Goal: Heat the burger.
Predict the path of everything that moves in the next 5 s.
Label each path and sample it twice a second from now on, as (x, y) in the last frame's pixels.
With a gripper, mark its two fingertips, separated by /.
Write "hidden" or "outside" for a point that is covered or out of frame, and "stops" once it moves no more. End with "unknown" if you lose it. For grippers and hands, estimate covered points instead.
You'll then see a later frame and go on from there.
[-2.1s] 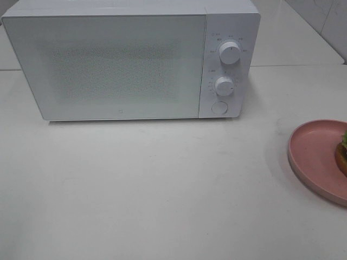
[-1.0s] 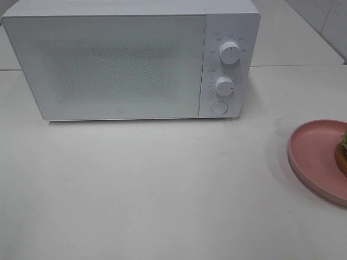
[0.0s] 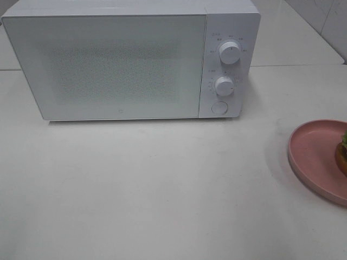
black robot gripper: outside (329, 36)/(334, 35) (308, 54)/(315, 53) (278, 81)/(284, 80) (240, 113)/(245, 113) (231, 115)/(236, 115) (230, 112)/(236, 112) (236, 108)/(240, 110) (248, 109)/(249, 113) (251, 116)/(251, 121) (240, 117)/(240, 121)

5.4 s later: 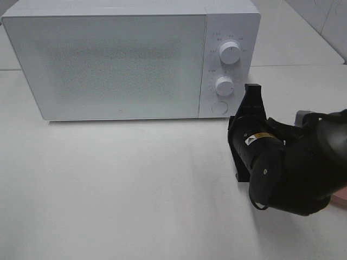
white microwave door: (107, 67) (107, 67) (107, 67) (107, 67) (106, 71) (100, 90) (79, 110) (70, 116) stops
black robot gripper: (231, 117)/(232, 122) (221, 112)/(222, 117) (219, 110)/(219, 114) (218, 107)/(218, 111) (217, 105)/(217, 109) (216, 103)/(216, 108) (216, 103)/(216, 107) (218, 100)/(218, 105) (218, 106)/(219, 110) (203, 134)/(206, 137) (222, 168)/(227, 169)

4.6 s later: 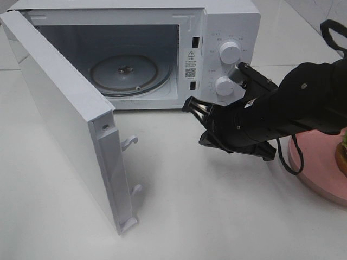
black robot gripper: (200, 140)/(203, 144) (227, 175)/(233, 175) (278, 153)/(292, 151) (283, 147)/(315, 139) (268, 161)/(320, 147) (271, 161)/(322, 154) (267, 173)/(314, 166) (278, 171)/(305, 166) (288, 171)/(298, 167) (294, 178)/(303, 171) (304, 188)/(312, 180)

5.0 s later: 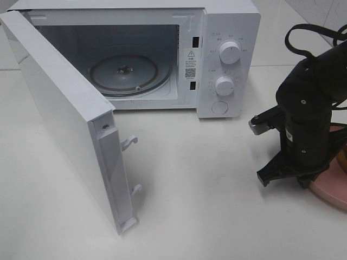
pink plate: (346, 168) (346, 171) hidden (346, 161) (332, 158) (306, 151) (279, 145) (257, 142) (245, 143) (233, 138) (218, 129)
burger with lettuce: (346, 152) hidden hidden hidden hidden hidden (283, 118) (255, 113) (239, 111) (224, 106) (208, 98)
black robot gripper: (304, 188)/(312, 180) (320, 193)/(328, 185) (337, 192)/(342, 184) (344, 192)/(346, 184) (337, 190)/(338, 181) (322, 185)/(323, 175) (306, 179)/(307, 170) (292, 174)/(293, 164) (284, 168)/(286, 159) (275, 157)/(277, 147) (263, 142)/(266, 133)

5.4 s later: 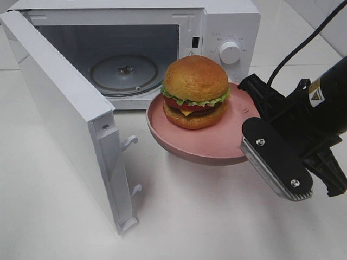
pink plate: (206, 122) (191, 117) (176, 111) (160, 106) (147, 98) (137, 93) (128, 88) (123, 84) (117, 76) (112, 70) (112, 68)
burger with lettuce: (196, 92) (181, 88) (167, 84) (152, 80) (141, 74) (130, 70) (124, 66) (119, 63) (112, 55) (108, 48) (109, 45)
black robot gripper: (254, 130)/(257, 121) (236, 122)/(239, 113) (218, 114)/(222, 106) (201, 107)/(204, 99) (184, 99)/(187, 91) (170, 94)/(172, 86) (158, 90)/(161, 83) (149, 87)/(152, 80) (141, 81)/(144, 73) (133, 77)/(136, 69) (130, 75)/(133, 68)

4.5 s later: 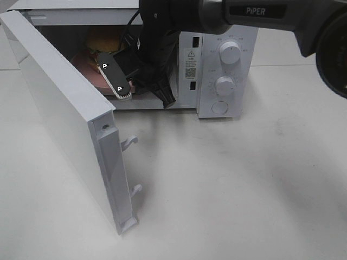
black robot gripper: (133, 77)/(136, 69) (130, 75)/(133, 68) (133, 76)/(136, 69) (131, 75)/(133, 67) (133, 86)/(133, 66) (144, 99)/(138, 58) (155, 106)/(149, 55) (172, 107)/(172, 53) (193, 108)/(204, 55) (221, 116)/(246, 64) (274, 135)/(304, 87)

